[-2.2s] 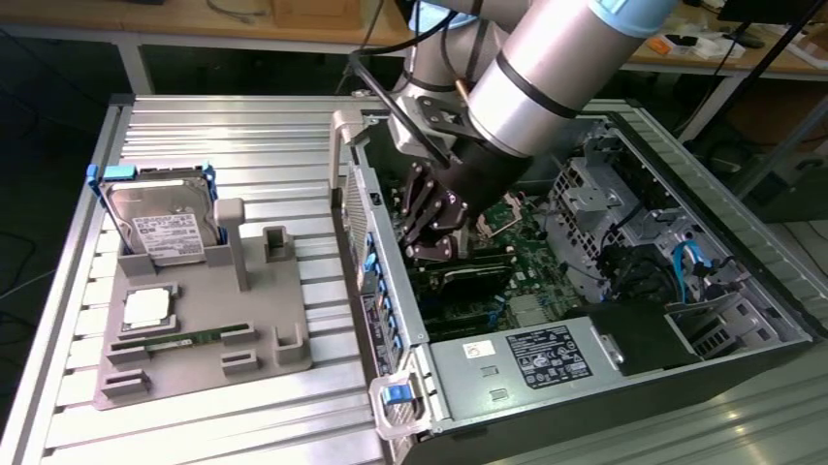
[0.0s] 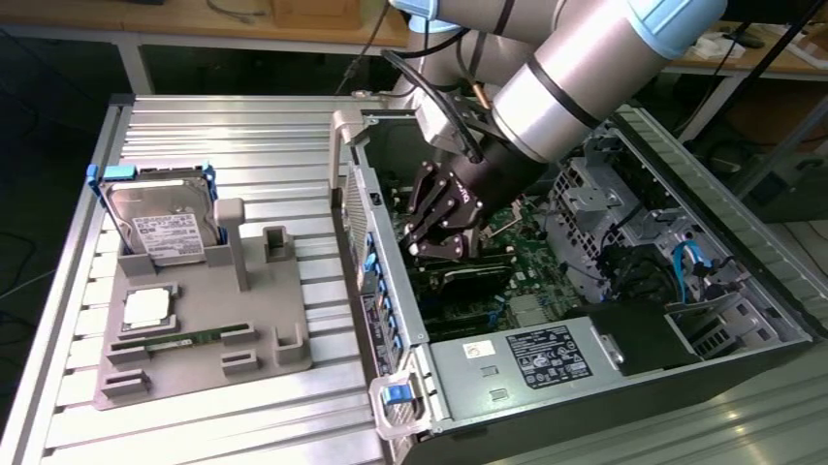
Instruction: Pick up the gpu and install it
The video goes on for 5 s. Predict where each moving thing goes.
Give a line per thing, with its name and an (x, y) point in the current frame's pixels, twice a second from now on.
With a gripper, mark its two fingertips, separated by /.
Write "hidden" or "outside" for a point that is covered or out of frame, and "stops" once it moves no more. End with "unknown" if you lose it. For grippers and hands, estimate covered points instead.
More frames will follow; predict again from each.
gripper: (399, 257)/(399, 258) (398, 260)/(398, 260) (398, 260)/(398, 260) (398, 261)/(398, 261) (397, 262)/(397, 262) (397, 262)/(398, 263) (404, 262)/(404, 262) (416, 260)/(416, 260) stops

